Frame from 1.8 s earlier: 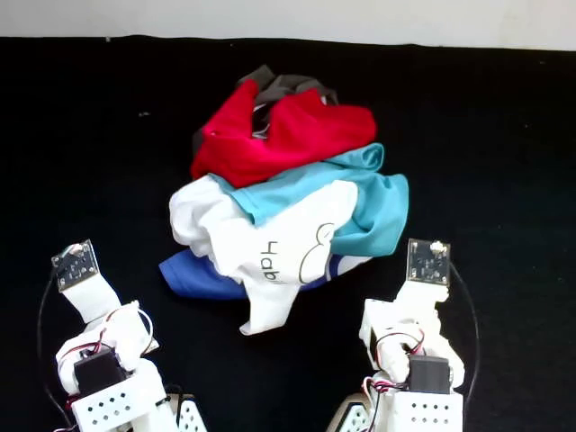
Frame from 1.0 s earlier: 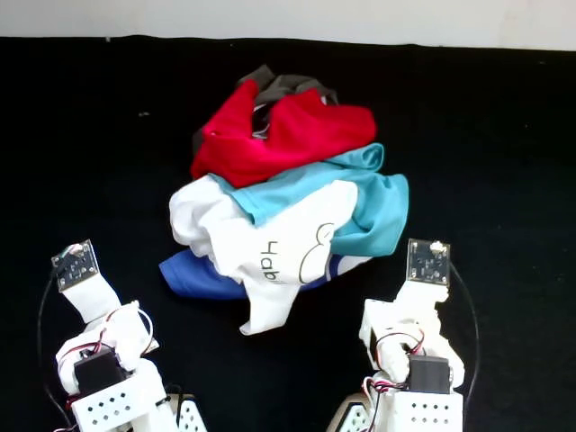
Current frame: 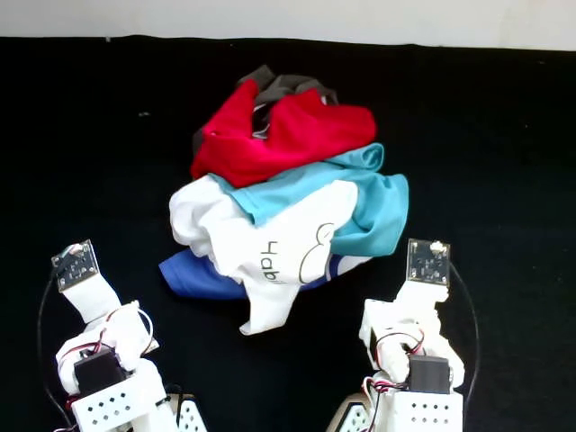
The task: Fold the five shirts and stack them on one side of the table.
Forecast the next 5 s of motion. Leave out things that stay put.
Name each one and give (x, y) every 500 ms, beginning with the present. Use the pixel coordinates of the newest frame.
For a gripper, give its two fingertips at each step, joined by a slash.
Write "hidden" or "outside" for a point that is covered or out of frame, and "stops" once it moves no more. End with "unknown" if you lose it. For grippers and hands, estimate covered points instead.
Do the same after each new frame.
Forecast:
white printed shirt: (261, 247) (261, 247) (261, 247) (261, 247) (264, 246) (267, 246) (210, 245) (136, 243) (39, 263) (22, 264) (23, 263)
turquoise shirt: (327, 200) (327, 200) (327, 200) (327, 200) (327, 200) (327, 200) (273, 201) (207, 203) (102, 208) (79, 205) (79, 203)
red shirt: (277, 144) (277, 144) (277, 144) (277, 144) (277, 144) (277, 144) (271, 144) (264, 145) (258, 146) stops
left gripper: (110, 317)/(117, 314) (110, 317)/(117, 314) (134, 310)/(141, 308) (163, 285)/(200, 279) (196, 246)/(245, 242) (229, 204)/(285, 204) (153, 190)/(190, 189) (50, 182)/(62, 180) outside outside (81, 133)/(147, 112)

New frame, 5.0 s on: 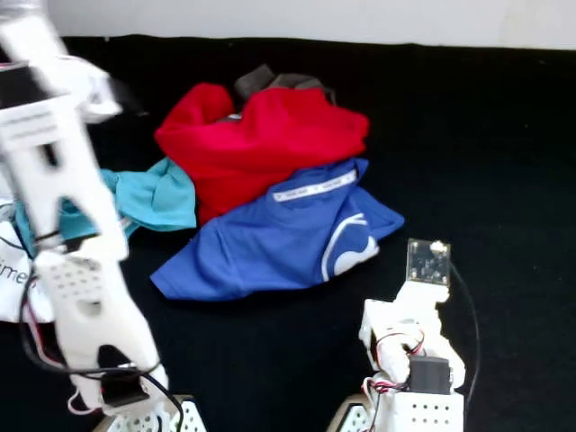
turquoise shirt: (79, 203) (79, 203) (79, 203) (49, 212) (41, 214) stops
red shirt: (257, 147) (257, 147) (256, 149) (121, 158) (47, 189) (25, 208) (29, 219) stops
royal blue shirt: (286, 239) (286, 239) (286, 239) (227, 214) (224, 212) (223, 212) (223, 212) (223, 212) (224, 212) (189, 207) (102, 209)
dark gray shirt: (270, 131) (270, 131) (268, 131) (191, 144) (177, 152) (173, 155) stops
left gripper: (81, 133)/(147, 112) (191, 162)/(243, 167) (195, 180)/(203, 181) (22, 149)/(30, 147) outside outside outside (147, 216)/(204, 220) (194, 258)/(242, 274) (132, 236)/(159, 243) (70, 203)/(79, 201)
right gripper: (409, 315)/(402, 314) (409, 315)/(402, 314) (409, 315)/(402, 314) (409, 315)/(402, 314) (409, 315)/(402, 314) (409, 315)/(402, 314) (409, 315)/(402, 314) (409, 315)/(402, 314) (411, 302)/(403, 301) (408, 261)/(396, 263) (417, 226)/(393, 232)

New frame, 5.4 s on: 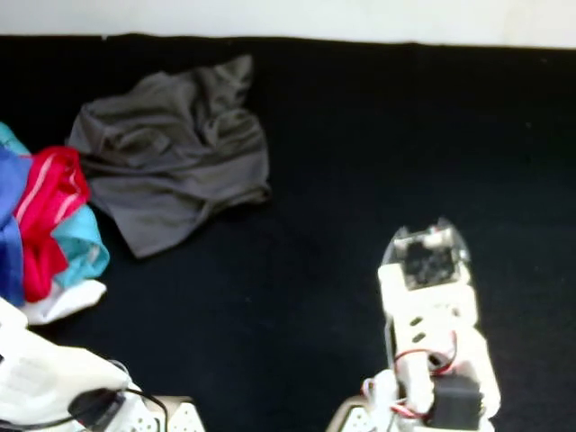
red shirt: (23, 216) (21, 216) (20, 216) (15, 217) (10, 217) (4, 218) stops
royal blue shirt: (0, 223) (0, 233) (0, 243) (0, 252) (0, 261) (0, 270) hidden hidden hidden hidden hidden
dark gray shirt: (173, 155) (173, 155) (173, 155) (173, 155) (173, 155) (173, 155) (170, 161) (167, 168) (165, 175) (158, 184) (177, 175)
left gripper: outside outside (65, 229)/(119, 219) (79, 229)/(132, 220) (94, 228)/(146, 220) (108, 227)/(159, 221) (103, 244)/(140, 240) (97, 261)/(120, 259) (92, 278)/(101, 278) (75, 284)/(83, 283) (54, 247)/(63, 245)
right gripper: (443, 219)/(402, 228) (438, 184)/(400, 195) (434, 149)/(397, 162) (433, 151)/(396, 164) (432, 153)/(395, 167) (431, 156)/(394, 169) (367, 156)/(332, 172) (303, 157)/(269, 175) (239, 158)/(207, 178) (222, 180)/(208, 189) (251, 150)/(244, 154)

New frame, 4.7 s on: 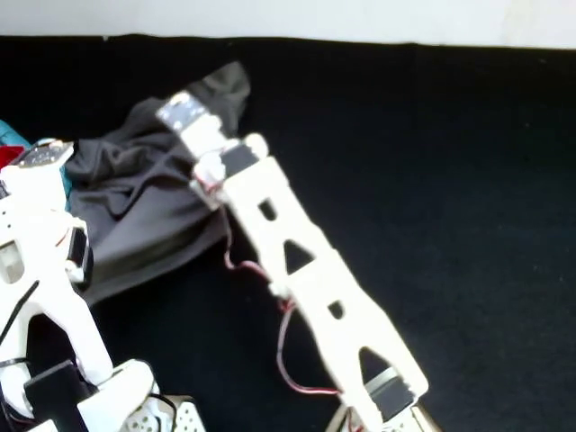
dark gray shirt: (155, 187) (196, 180) (252, 227) (248, 255) (230, 266) (231, 254) (236, 236) (249, 171) (256, 191) (260, 261) (261, 274)
left gripper: (68, 286)/(76, 284) (57, 222)/(66, 221) (96, 163)/(105, 163) (78, 203)/(87, 202) (56, 268)/(64, 266) (59, 255)/(67, 253) (68, 223)/(76, 221) (61, 135)/(69, 135) (63, 135)/(72, 135) (105, 254)/(113, 254) (111, 277)/(119, 277)
right gripper: (216, 189)/(209, 193) (277, 148)/(270, 153) (350, 206)/(342, 211) (372, 213)/(347, 226) (288, 196)/(260, 211) (284, 172)/(263, 183) (306, 147)/(293, 153) (373, 81)/(364, 84) (394, 160)/(386, 163) (368, 258)/(360, 260) (377, 261)/(355, 268)

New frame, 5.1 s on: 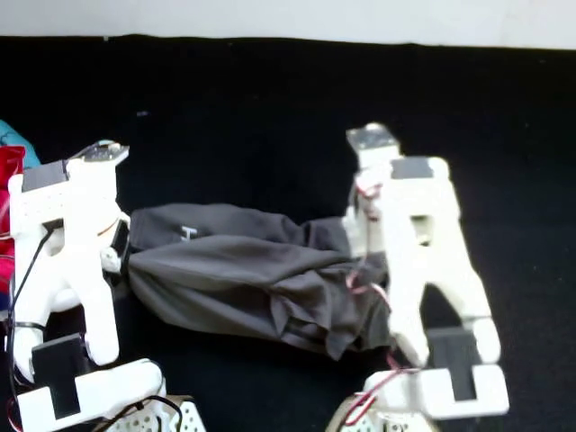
dark gray shirt: (261, 274) (257, 274) (266, 245) (275, 217) (279, 205) (279, 205) (279, 205) (279, 199) (292, 181) (310, 168) (325, 163)
left gripper: (110, 277)/(118, 277) (110, 277)/(118, 277) (118, 265)/(126, 266) (126, 253)/(134, 254) (129, 247)/(137, 248) (129, 247)/(137, 248) (129, 247)/(137, 248) (133, 222)/(141, 223) (122, 188)/(131, 191) (106, 158)/(115, 161) (94, 134)/(103, 137)
right gripper: (381, 257)/(355, 266) (337, 252)/(320, 261) (367, 216)/(351, 225) (397, 181)/(382, 188) (383, 207)/(357, 216) (349, 241)/(324, 250) (335, 237)/(327, 240) (394, 196)/(386, 198) (455, 143)/(446, 143) (500, 106)/(492, 105) (534, 84)/(527, 84)

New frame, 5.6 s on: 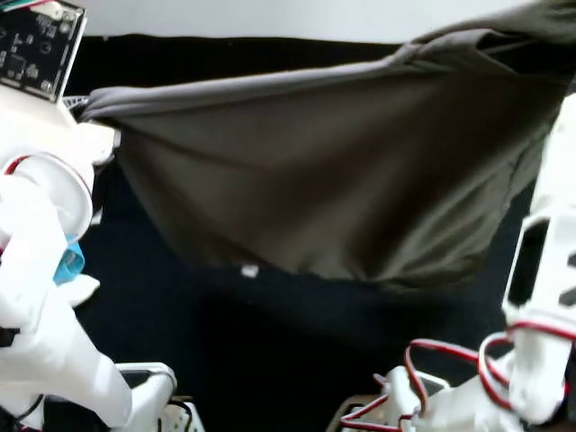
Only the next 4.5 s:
dark gray shirt: (342, 158) (339, 191) (337, 225) (334, 251) (328, 240) (324, 211) (304, 174) (303, 191) (301, 207) (301, 200)
left gripper: (79, 104)/(88, 109) (75, 136)/(85, 141) (71, 168)/(81, 173) (64, 198)/(74, 203) (57, 203)/(68, 210) (104, 140)/(113, 144) (126, 97)/(135, 99) (138, 134)/(146, 136) (149, 171)/(157, 173) (159, 146)/(167, 148)
right gripper: (574, 58)/(569, 59) (574, 96)/(568, 98) (574, 134)/(568, 137) (574, 169)/(568, 173) (570, 167)/(563, 171) (541, 64)/(532, 64) (496, 51)/(487, 50) (471, 82)/(462, 81) (447, 112)/(438, 112) (428, 117)/(410, 119)

